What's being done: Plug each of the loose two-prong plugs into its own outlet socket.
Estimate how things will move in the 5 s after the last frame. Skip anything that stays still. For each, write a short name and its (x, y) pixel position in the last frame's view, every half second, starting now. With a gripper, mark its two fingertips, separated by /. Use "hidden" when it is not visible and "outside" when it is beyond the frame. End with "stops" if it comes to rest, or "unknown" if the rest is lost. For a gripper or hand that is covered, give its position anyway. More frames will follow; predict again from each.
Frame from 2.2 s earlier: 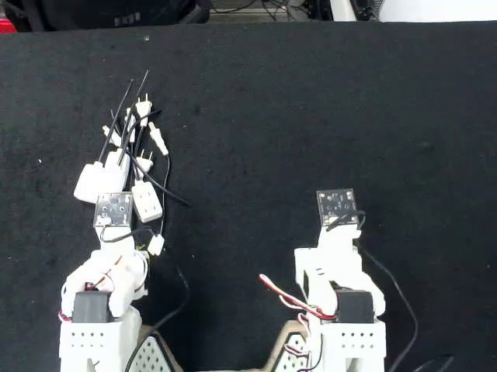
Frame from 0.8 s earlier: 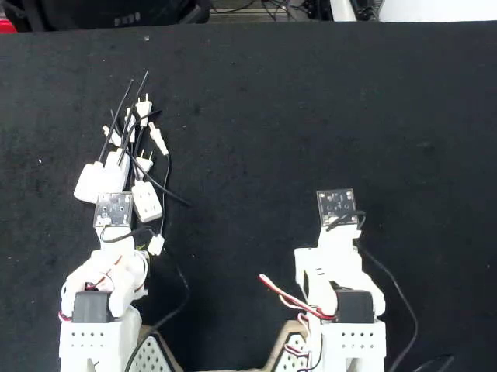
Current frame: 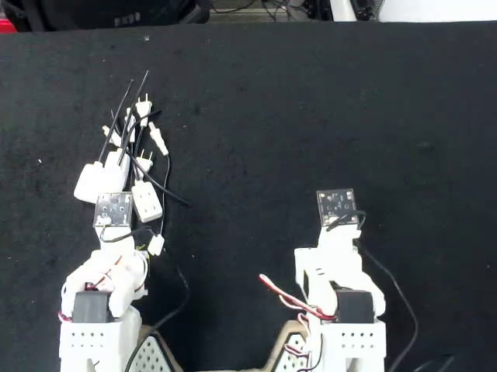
left gripper: (113, 244)/(120, 244) (113, 244)/(120, 244) (113, 244)/(120, 244) (87, 229)/(95, 229) (23, 198)/(38, 196) (59, 211)/(97, 210) (93, 222)/(120, 232) (97, 202)/(116, 209) (100, 189)/(112, 192) (136, 194)/(146, 198) (161, 202)/(171, 207)
right gripper: (330, 240)/(337, 239) (330, 240)/(337, 239) (312, 226)/(320, 225) (290, 190)/(300, 187) (297, 163)/(310, 158) (292, 156)/(320, 146) (271, 187)/(303, 179) (270, 189)/(302, 180) (270, 189)/(302, 180) (304, 174)/(330, 172) (328, 164)/(351, 166)

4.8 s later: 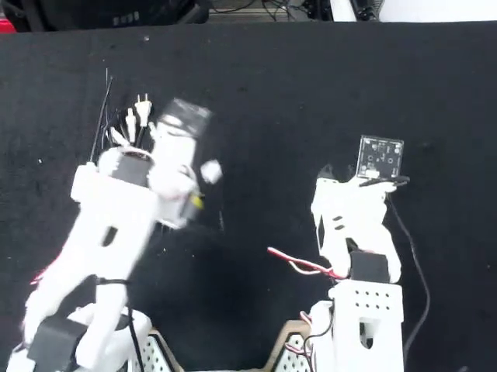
white outlet socket with black cord: hidden hidden (197, 232) (258, 254) (258, 254) (258, 257) (264, 255) (271, 253) (276, 251) stops
left gripper: (163, 199)/(172, 204) (158, 207)/(170, 213) (152, 215)/(168, 222) (210, 240)/(224, 250) (207, 205)/(235, 201) (196, 200)/(219, 195) (204, 210)/(223, 209) (212, 220)/(227, 224) (215, 224)/(227, 229) (196, 201)/(210, 201) (186, 184)/(208, 175)

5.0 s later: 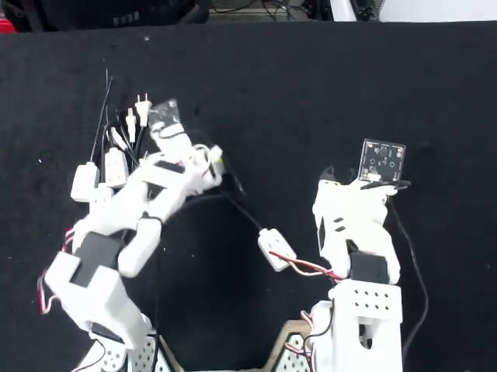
white outlet socket with black cord: (276, 250) (276, 250) (276, 250) (276, 250) (276, 250) (276, 250) (276, 250) (276, 251) (262, 237) (258, 229) hidden
white outlet socket with black cord: hidden (144, 203) (134, 208) hidden hidden (133, 209) stops
left gripper: (186, 184)/(208, 175) (162, 198)/(186, 183) (152, 203)/(175, 203) (135, 206)/(155, 203) (120, 208)/(136, 204) (111, 209)/(127, 204) (104, 211)/(120, 205) (96, 212)/(112, 205) (87, 213)/(101, 204) (87, 213)/(101, 204) (82, 216)/(95, 207)
right gripper: (332, 165)/(353, 167) (332, 165)/(353, 167) (332, 166)/(352, 168) (296, 218)/(315, 206) (269, 260)/(285, 235) (275, 262)/(286, 233) (276, 262)/(283, 236) (276, 262)/(280, 239) (262, 247)/(262, 225) (257, 241)/(259, 217) (236, 230)/(251, 204)

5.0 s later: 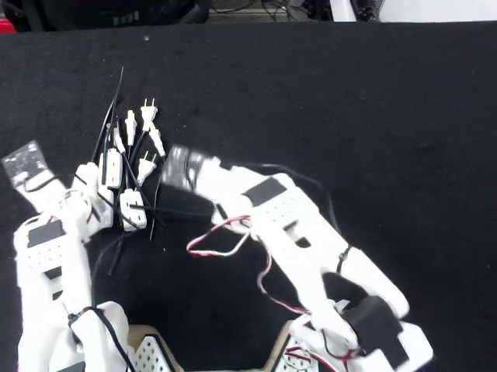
white outlet socket with black cord: (133, 209) (133, 209) (133, 209) (133, 209) (128, 210) (127, 211) (143, 216) (147, 217) (147, 216) (147, 216) (122, 207)
white two-prong plug with black cord: (118, 139) (118, 139) (118, 139) (118, 139) (116, 139) (116, 139) (152, 154) (248, 164) (321, 174) (334, 176) (334, 176)
white two-prong plug with black cord: (145, 167) (145, 167) (145, 167) hidden hidden hidden (156, 173) (170, 177) (174, 177) hidden (151, 170)
white two-prong plug with black cord: (156, 139) (156, 139) (156, 139) (156, 139) (156, 139) (155, 140) (156, 140) (156, 140) (156, 140) hidden (143, 136)
left gripper: (82, 216)/(95, 207) (37, 224)/(48, 213) (33, 225)/(43, 214) (32, 225)/(42, 214) (31, 226)/(42, 215) (31, 226)/(42, 215) (31, 226)/(42, 215) (37, 224)/(48, 213) (93, 212)/(119, 205) (139, 204)/(174, 207) (108, 185)/(142, 187)
right gripper: (236, 230)/(251, 204) (203, 234)/(222, 213) (189, 222)/(208, 203) (169, 214)/(189, 196) (161, 210)/(171, 201) (159, 207)/(166, 201) (213, 180)/(219, 174) (311, 184)/(317, 179) (365, 227)/(370, 222) (372, 238)/(378, 233) (370, 240)/(385, 230)

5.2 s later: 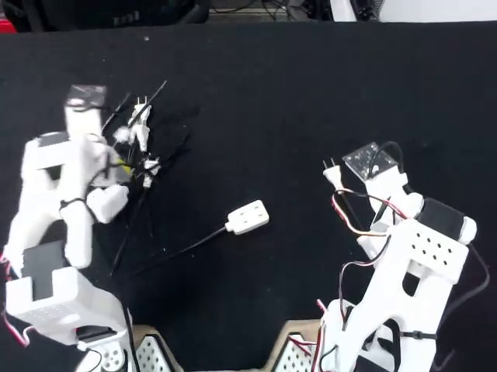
white outlet socket with black cord: (109, 202) (117, 211) hidden hidden hidden hidden hidden hidden hidden hidden hidden
left gripper: (89, 177)/(121, 176) (94, 186)/(124, 188) (108, 198)/(138, 197) (124, 211)/(154, 205) (130, 216)/(161, 208) stops
right gripper: (369, 241)/(389, 228) (366, 231)/(390, 216) (354, 213)/(378, 198) (340, 192)/(363, 178) (331, 187)/(352, 173) (330, 188)/(348, 173) (334, 181)/(347, 171) (335, 183)/(342, 177) (320, 195)/(326, 190) (309, 207)/(316, 202) (310, 219)/(317, 214)

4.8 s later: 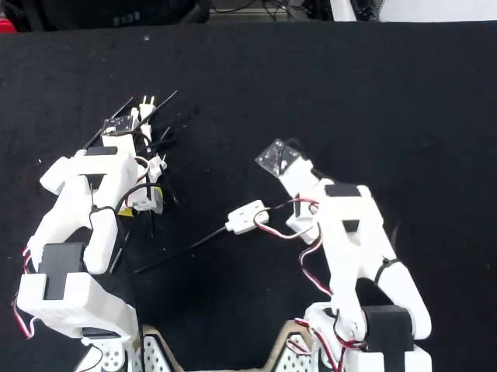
white two-prong plug with black cord: hidden hidden hidden hidden hidden hidden hidden (215, 208) (210, 212) (205, 216) (214, 226)
left gripper: (127, 215)/(158, 206) (127, 215)/(158, 206) (127, 215)/(158, 206) (126, 216)/(157, 206) (126, 217)/(156, 207) (125, 213)/(159, 203) (123, 201)/(165, 195) (120, 190)/(172, 186) (145, 190)/(195, 193) (169, 189)/(218, 201) (168, 188)/(215, 202)
right gripper: (310, 219)/(316, 213) (311, 220)/(318, 215) (319, 212)/(325, 206) (324, 206)/(330, 200) (329, 200)/(335, 194) (312, 199)/(319, 193) (264, 207)/(271, 201) (215, 215)/(223, 208) (212, 219)/(219, 212) (209, 223)/(216, 215) (214, 229)/(221, 221)

